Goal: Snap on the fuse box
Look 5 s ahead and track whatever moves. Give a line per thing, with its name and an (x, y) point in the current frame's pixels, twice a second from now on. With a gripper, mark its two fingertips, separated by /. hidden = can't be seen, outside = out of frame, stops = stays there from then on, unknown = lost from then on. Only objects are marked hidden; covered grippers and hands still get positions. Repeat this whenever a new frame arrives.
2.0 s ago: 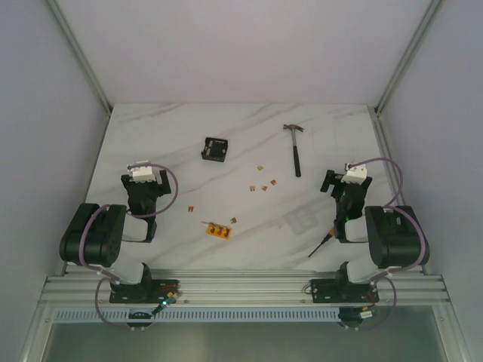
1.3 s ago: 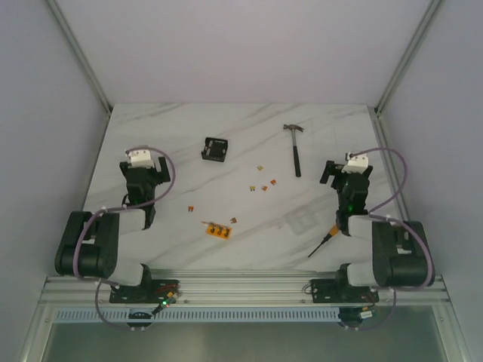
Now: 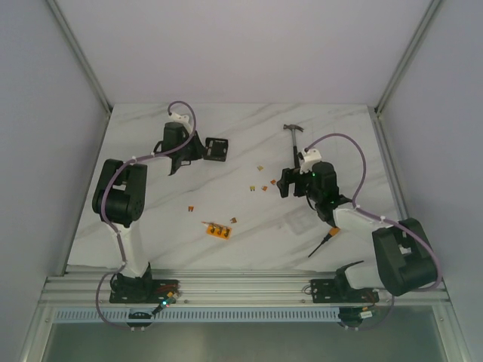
black fuse box base: (216, 149) (215, 150) (216, 151) (219, 162) (227, 186) (232, 196) stops
left gripper: (197, 134)/(208, 151) (199, 144)/(208, 155) (201, 150)/(208, 155) (205, 162)/(211, 164) (213, 185)/(219, 186) (219, 197)/(225, 197) (213, 191)/(223, 199) (199, 179)/(216, 200) (198, 177)/(216, 200) (198, 176)/(218, 199) (201, 175)/(221, 198)
right gripper: (283, 197)/(299, 196) (282, 198)/(298, 197) (282, 201)/(298, 199) (279, 205)/(295, 203) (275, 212)/(291, 209) (272, 212)/(287, 209) (259, 202)/(273, 199) (247, 192)/(259, 189) (247, 191)/(257, 188) (248, 190)/(256, 188) (250, 189)/(254, 188)

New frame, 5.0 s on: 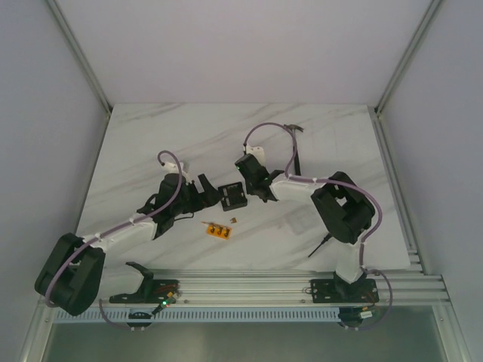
left gripper: (201, 175)/(221, 198) (211, 176)/(229, 199) (210, 174)/(228, 197) (207, 173)/(227, 196) (207, 174)/(226, 196) (207, 175)/(226, 196) (209, 175)/(228, 196) (216, 172)/(235, 194) (223, 172)/(245, 188) (228, 171)/(249, 182) (240, 178)/(246, 182)
right gripper: (251, 189)/(254, 188) (256, 188)/(259, 188) (265, 180)/(269, 180) (269, 175)/(273, 175) (269, 172)/(273, 172) (270, 171)/(274, 171) (270, 172)/(273, 172) (264, 177)/(267, 178) (252, 176)/(255, 179) (244, 175)/(247, 178) (243, 177)/(246, 181)

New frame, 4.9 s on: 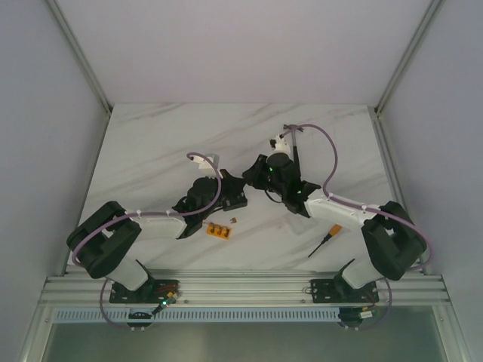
yellow blade fuse: hidden hidden (242, 175) (247, 182) (250, 187) (251, 188) (251, 188) hidden hidden hidden hidden
left gripper: (239, 178)/(246, 182) (242, 179)/(244, 182) (242, 175)/(242, 178) (246, 182)/(245, 185) (249, 186)/(248, 189) (250, 188)/(249, 191) (250, 186)/(250, 192) (219, 164)/(231, 182) (208, 159)/(224, 183) (212, 166)/(227, 190) (207, 171)/(225, 194)
right gripper: (243, 177)/(246, 181) (242, 176)/(246, 183) (259, 169)/(272, 183) (257, 173)/(257, 184) (254, 180)/(252, 188) (252, 186)/(251, 190) (251, 187)/(251, 189) (251, 182)/(252, 184) (251, 185)/(254, 187) (244, 190)/(247, 192) (235, 193)/(238, 194)

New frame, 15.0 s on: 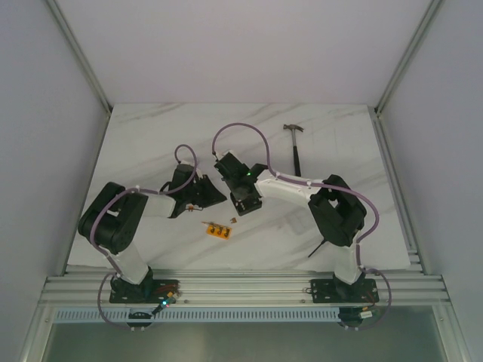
left gripper: (205, 175)/(226, 198) (210, 177)/(230, 201) (213, 176)/(232, 201) (215, 175)/(233, 200) stops
right gripper: (241, 197)/(244, 196) (241, 196)/(244, 196) (242, 195)/(245, 195) (242, 194)/(245, 193) (242, 193)/(245, 192) (242, 192)/(245, 192) (242, 192)/(245, 192) (242, 191)/(246, 190) stops

